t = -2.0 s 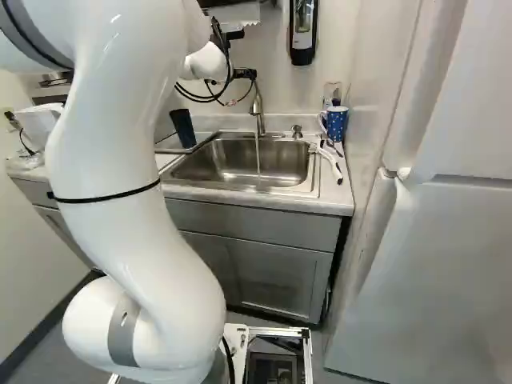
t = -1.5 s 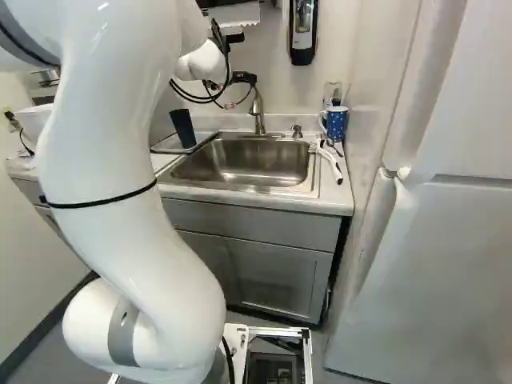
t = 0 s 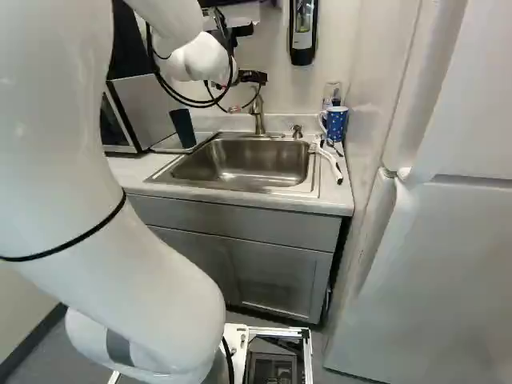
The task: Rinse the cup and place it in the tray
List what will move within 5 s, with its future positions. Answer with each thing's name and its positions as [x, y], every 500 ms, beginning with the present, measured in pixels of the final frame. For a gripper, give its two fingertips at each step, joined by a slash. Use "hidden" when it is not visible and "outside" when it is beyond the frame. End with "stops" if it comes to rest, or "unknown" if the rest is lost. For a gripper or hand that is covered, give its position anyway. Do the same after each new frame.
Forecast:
metal faucet lever: [255, 91] [255, 91] [255, 91] [255, 91] [255, 91] [256, 91] [256, 91] [257, 91] [261, 91] [266, 90] [276, 88]
black robot gripper: [226, 78]/[264, 79] [227, 84]/[268, 85] [226, 106]/[269, 105] [226, 128]/[268, 126] [226, 137]/[267, 134] stops

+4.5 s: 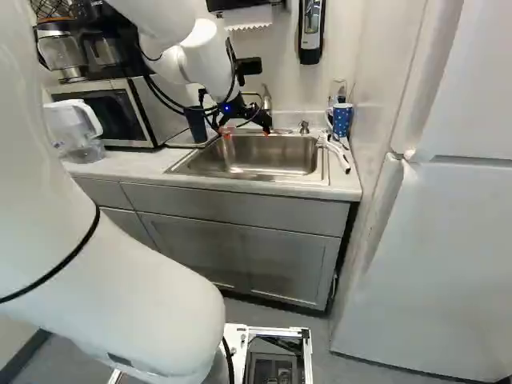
metal faucet lever: [266, 90] [276, 88] [284, 86] [288, 84] [291, 84] stops
black robot gripper: [226, 137]/[267, 134] [226, 137]/[267, 134] [226, 137]/[267, 134] [226, 137]/[267, 134] [226, 137]/[267, 134] [226, 137]/[267, 134] [226, 137]/[267, 134] [226, 138]/[267, 136] [224, 142]/[266, 140] [223, 146]/[264, 145] [222, 151]/[262, 152]

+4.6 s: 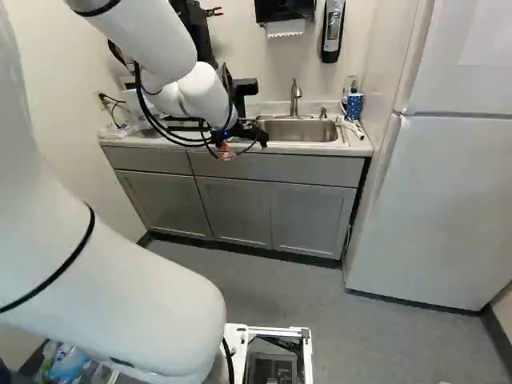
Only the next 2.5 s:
black robot gripper: [223, 146]/[264, 146] [221, 152]/[261, 154] [218, 163]/[258, 164] [215, 174]/[256, 173] [213, 183]/[254, 180] [212, 189]/[253, 183]

